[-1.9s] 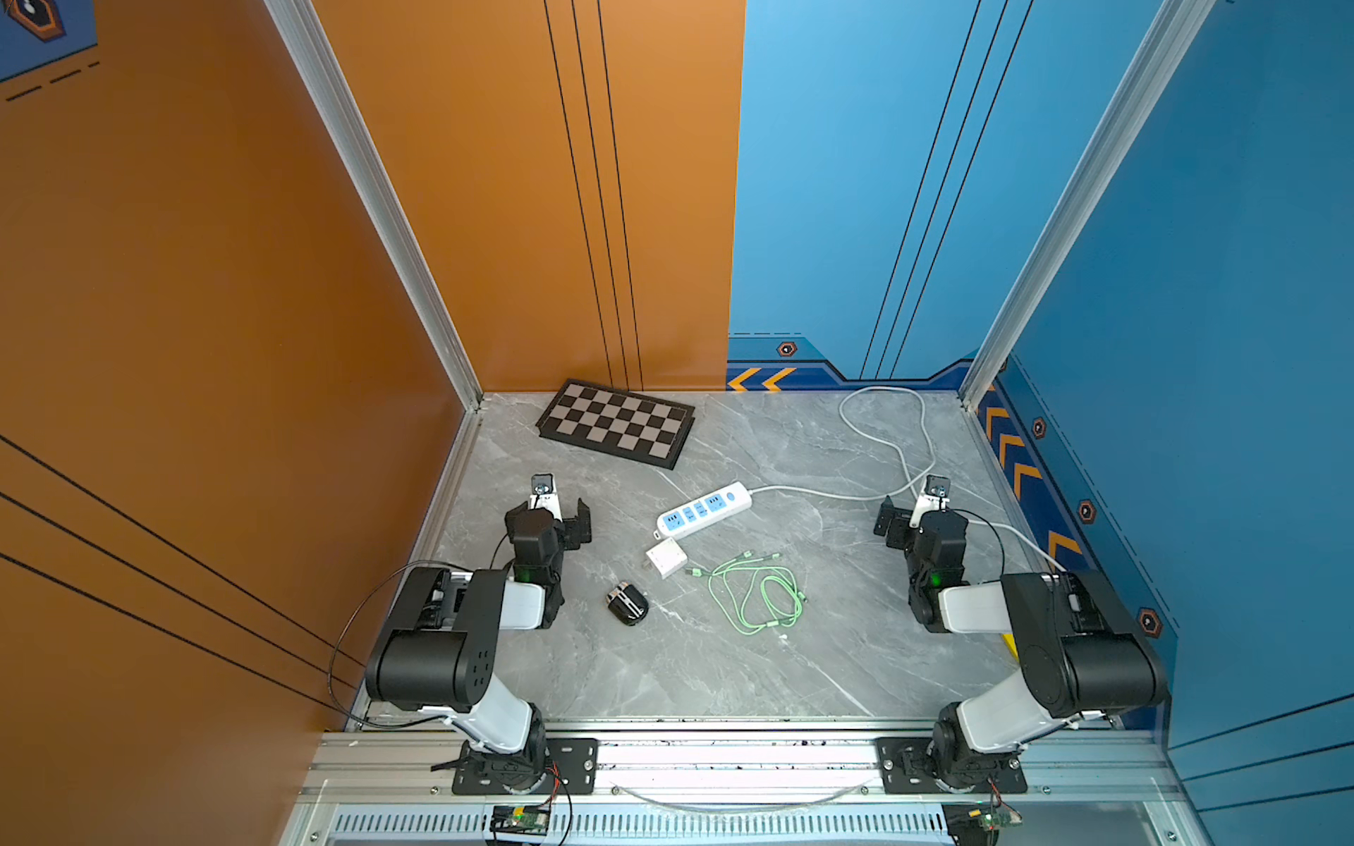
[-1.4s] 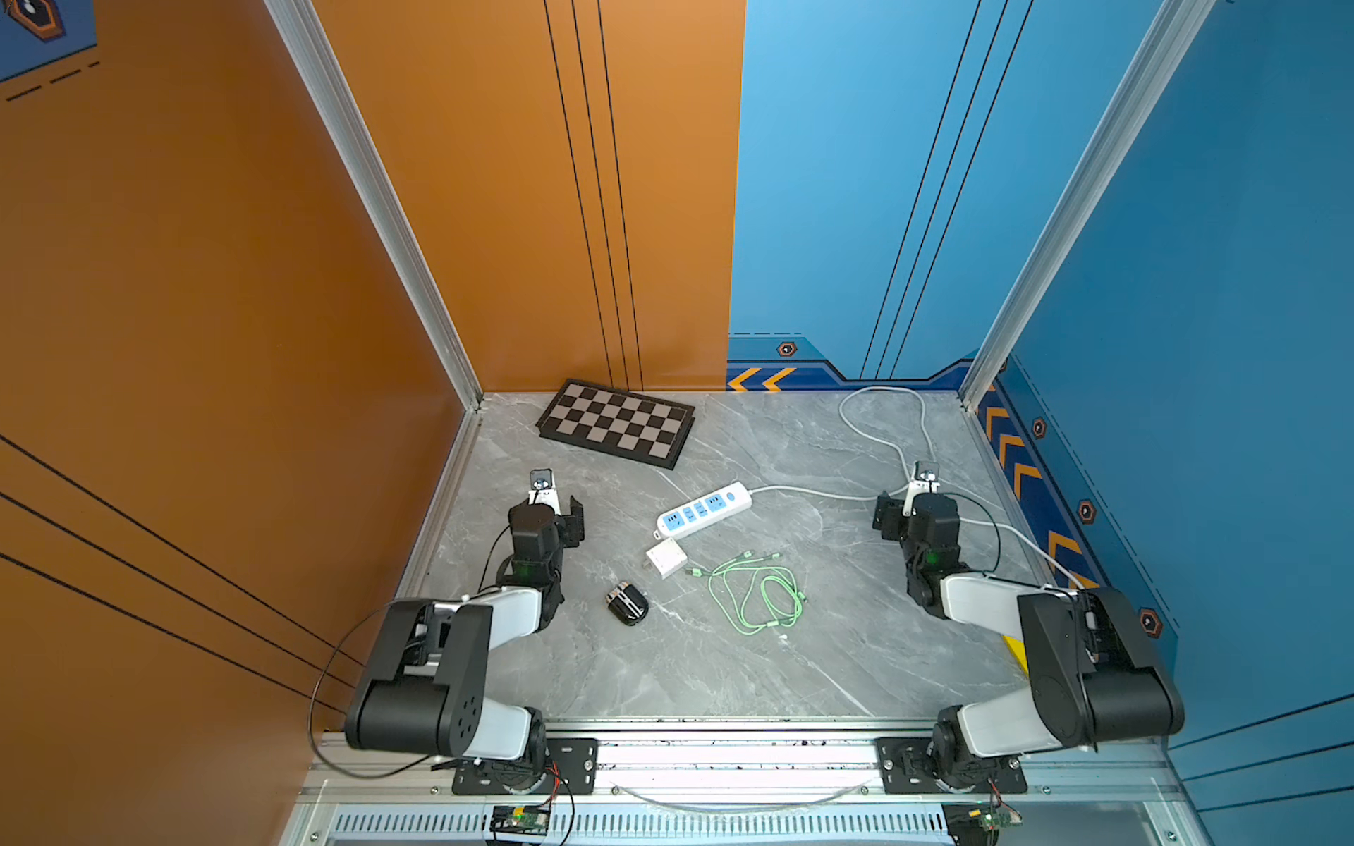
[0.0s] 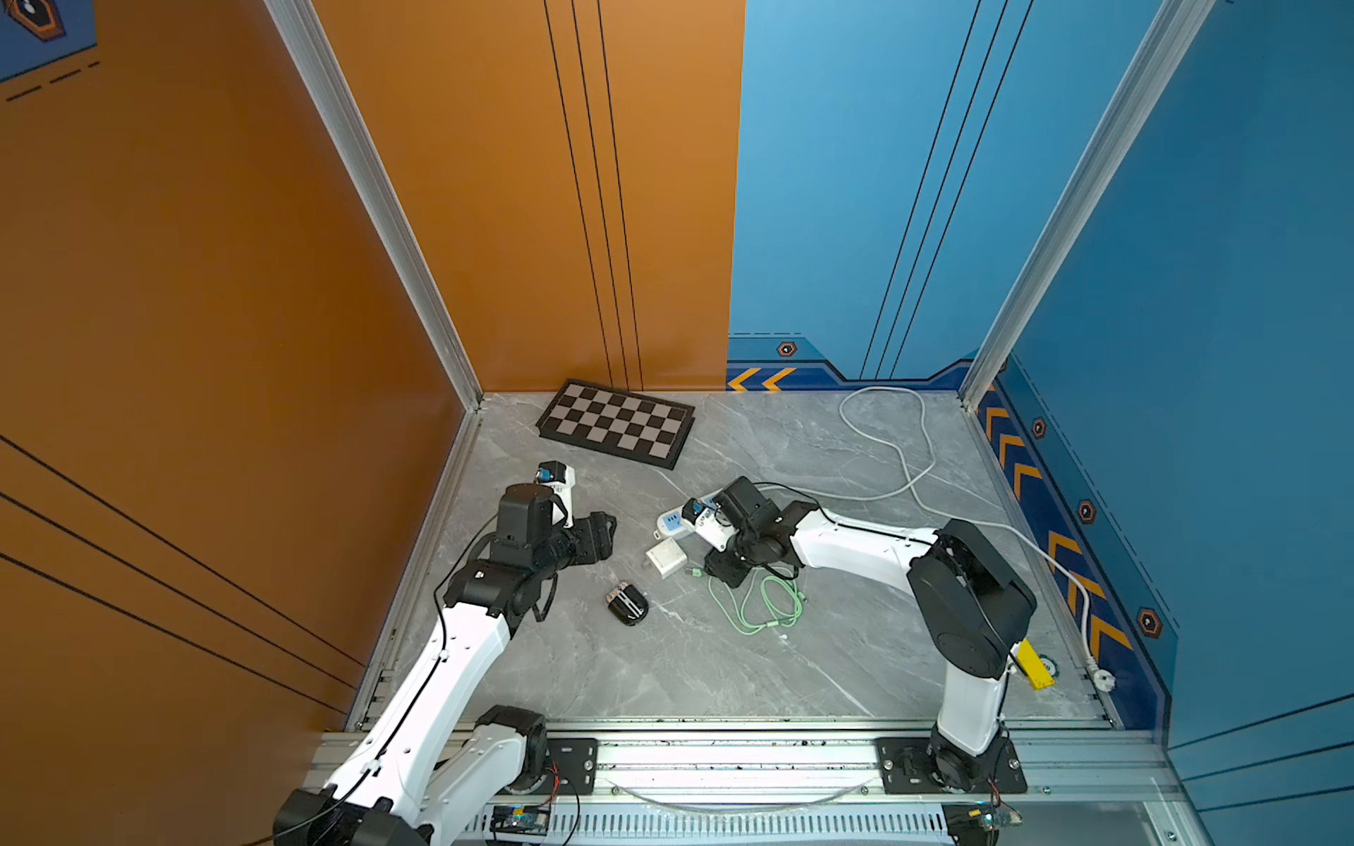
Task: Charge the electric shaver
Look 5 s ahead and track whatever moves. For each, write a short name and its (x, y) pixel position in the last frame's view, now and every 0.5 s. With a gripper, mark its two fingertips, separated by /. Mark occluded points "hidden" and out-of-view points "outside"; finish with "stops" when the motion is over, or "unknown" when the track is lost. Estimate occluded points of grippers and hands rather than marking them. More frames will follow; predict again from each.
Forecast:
robot's left gripper: (576, 526)/(615, 522) (572, 530)/(611, 524) (570, 533)/(608, 526) (600, 527)/(624, 525) (672, 512)/(689, 517) (684, 503)/(695, 509) (676, 507)/(688, 512) (689, 515)/(690, 516) (686, 512)/(688, 513) (678, 505)/(680, 505) (675, 503)/(676, 503)
robot's right gripper: (707, 571)/(716, 560) (702, 583)/(710, 572) (700, 577)/(701, 576) (719, 553)/(720, 551) (711, 532)/(712, 531) (700, 525)/(700, 524) (698, 527)/(699, 526) (697, 529)/(698, 528) (697, 530)/(702, 522) (697, 541)/(705, 531) (694, 528)/(708, 516)

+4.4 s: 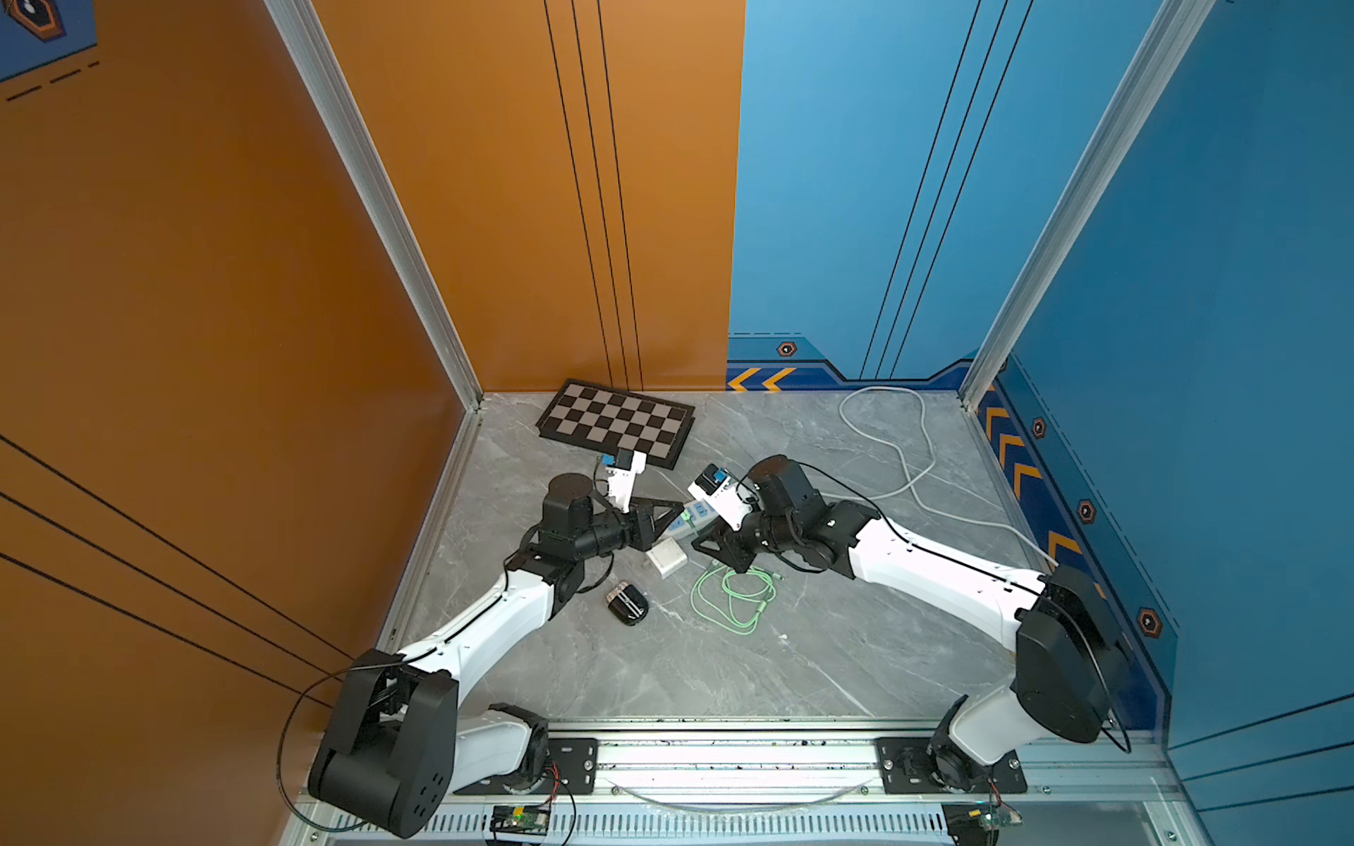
robot's left gripper: (680, 507)/(682, 507) (675, 503)/(677, 503) (675, 496)/(676, 496) (674, 496)/(675, 496) (674, 496)/(675, 495) (672, 494)/(674, 493) (641, 490)/(657, 483) (640, 532)/(664, 536) (656, 549)/(674, 571) stops
robot's right gripper: (694, 544)/(701, 535) (694, 536)/(707, 523) (687, 524)/(700, 512) (679, 523)/(690, 513) (679, 505)/(687, 499) (681, 502)/(686, 498) (701, 495)/(705, 492) (756, 510)/(759, 508) (769, 515)/(772, 512) stops

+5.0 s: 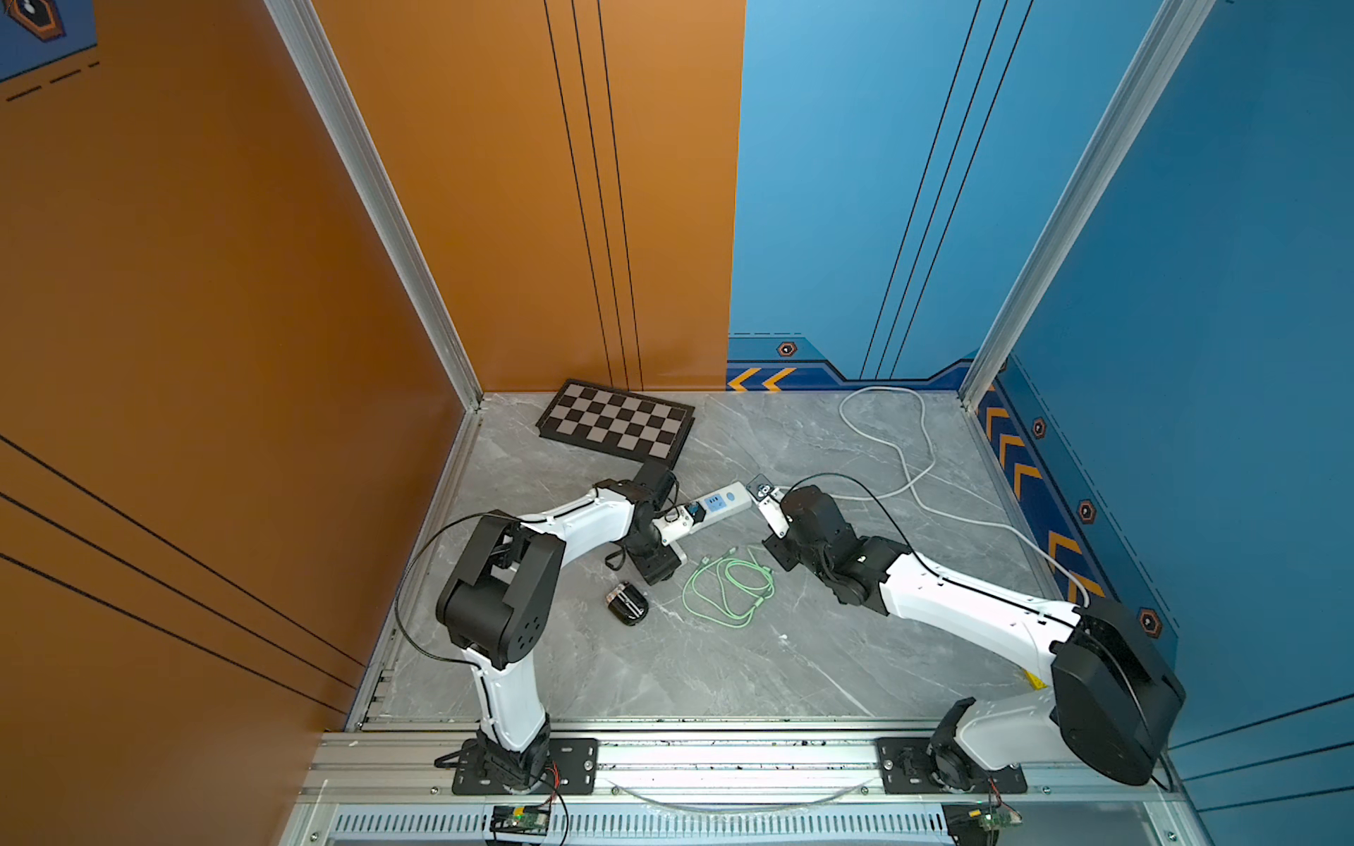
white charger adapter: (666, 556) (671, 554) (688, 546) (694, 558) (707, 569) (707, 569) (704, 569) (697, 566) (694, 565) hidden hidden
robot's left gripper: (649, 550)/(667, 576) (655, 551)/(670, 573) (671, 538)/(685, 565) (680, 559)/(694, 584) (694, 569)/(705, 595) (691, 570)/(702, 596) (689, 571)/(701, 597) (682, 570)/(694, 596) (672, 548)/(685, 576) (673, 570)/(681, 605) (663, 555)/(674, 587)
robot's right gripper: (773, 516)/(776, 513) (774, 520)/(777, 517) (776, 538)/(778, 535) (761, 552)/(763, 548) (746, 558)/(746, 555) (739, 560)/(739, 556) (738, 561)/(738, 558) (746, 550)/(747, 547) (777, 545)/(778, 541) (757, 559)/(758, 556) (757, 567)/(759, 564)

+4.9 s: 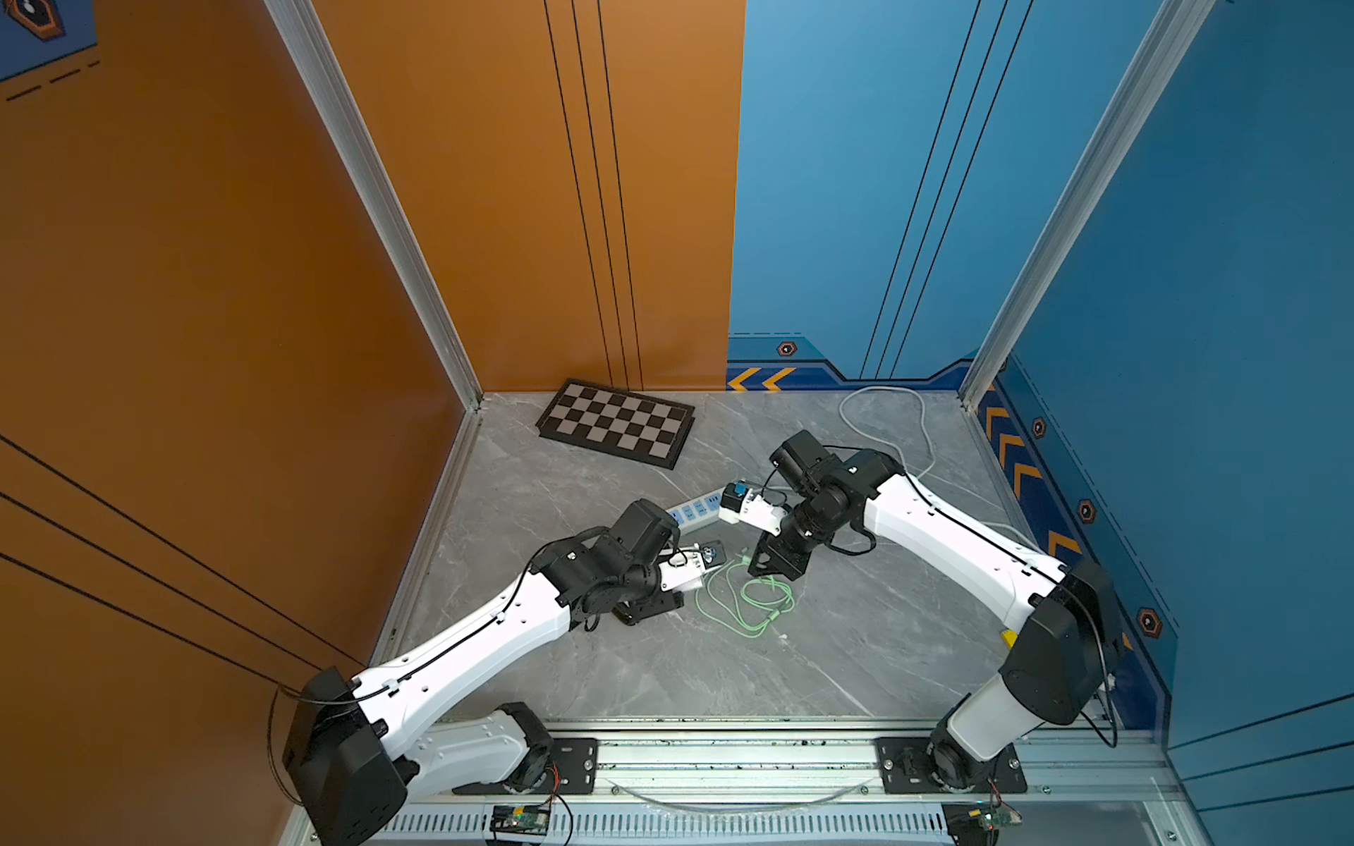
white charger adapter: hidden (688, 552) (690, 558) (693, 576) (691, 581) (690, 587) (688, 586) (685, 599) (685, 604) stops
robot's left gripper: (669, 559)/(678, 593) (671, 547)/(686, 575) (682, 562)/(695, 589) (683, 580)/(695, 608) (676, 580)/(688, 609) (673, 576)/(684, 608) (669, 573)/(680, 605) (671, 586)/(681, 619) (672, 589)/(680, 623) stops
robot's right gripper: (753, 572)/(754, 569) (762, 560)/(764, 556) (744, 542)/(744, 538) (737, 547)/(737, 544) (731, 552)/(731, 550) (733, 556)/(732, 553) (729, 567)/(728, 564) (719, 576)/(719, 574) (719, 578)/(718, 575) (717, 585)/(717, 583) (718, 591)/(717, 589)

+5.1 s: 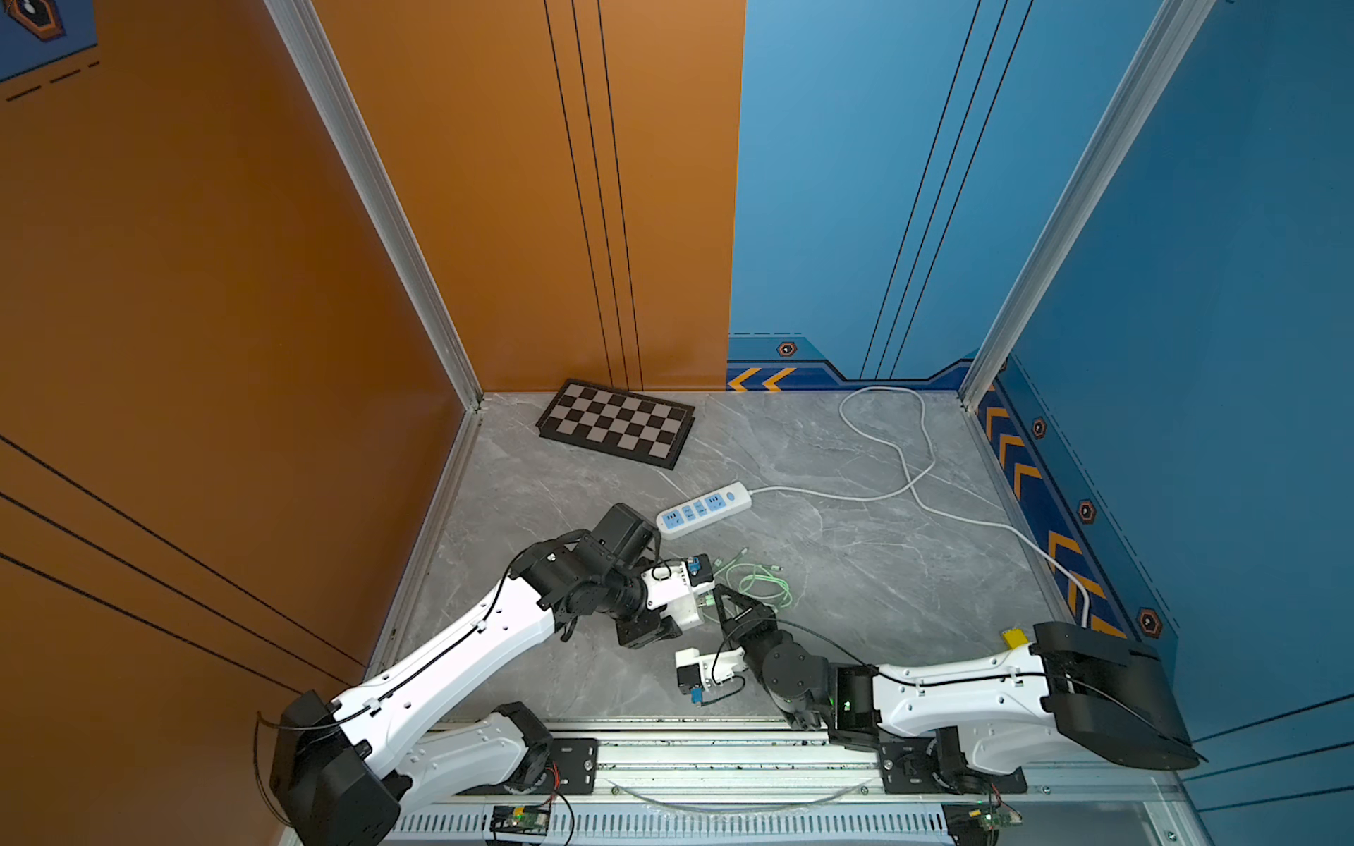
white charger adapter: (683, 611) (679, 620) (676, 622) (678, 613) (685, 590) (692, 560) (709, 531) (723, 517) (730, 512) stops
green charging cable: (747, 588) (747, 588) (745, 588) (744, 588) (743, 588) (736, 592) (738, 586) (748, 558) stops
robot's left gripper: (670, 599)/(678, 633) (665, 608)/(672, 643) (661, 610)/(669, 645) (659, 610)/(667, 643) (671, 582)/(682, 613) (674, 555)/(689, 582) (691, 522)/(709, 546) (708, 515)/(728, 538) (719, 517)/(739, 541) (721, 520)/(741, 543) (701, 518)/(729, 548)
robot's right gripper: (717, 591)/(716, 589) (710, 598)/(710, 596) (704, 601)/(703, 599) (698, 603)/(697, 601) (711, 597)/(710, 587) (766, 564)/(782, 543) (756, 536)/(778, 530) (728, 528)/(747, 525) (726, 519)/(743, 518) (727, 518)/(738, 518) (736, 501)/(749, 501)

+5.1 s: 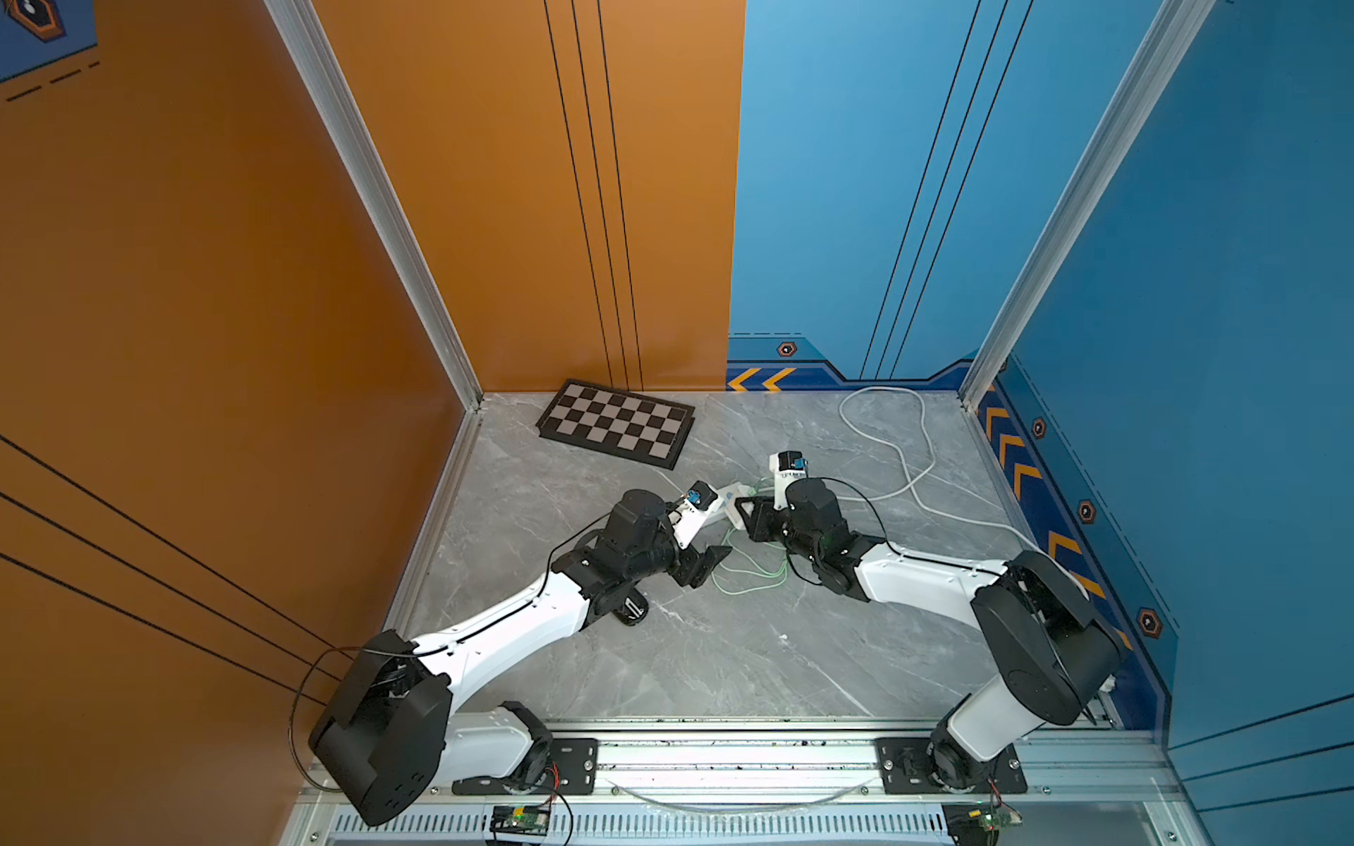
white charger adapter: (736, 503) (724, 487) (713, 489) (713, 489) (713, 489) (713, 491) hidden hidden hidden hidden hidden
robot's left gripper: (700, 518)/(729, 549) (639, 507)/(685, 525) (615, 508)/(665, 519) (615, 511)/(664, 522) (613, 511)/(663, 522) (608, 513)/(658, 522) (594, 513)/(646, 518) (587, 515)/(640, 518) (584, 521)/(637, 522) stops
robot's right gripper: (739, 501)/(751, 501) (711, 476)/(724, 472) (710, 489)/(723, 484) (709, 486)/(722, 481) (709, 487)/(722, 482) (709, 492)/(723, 488) stops

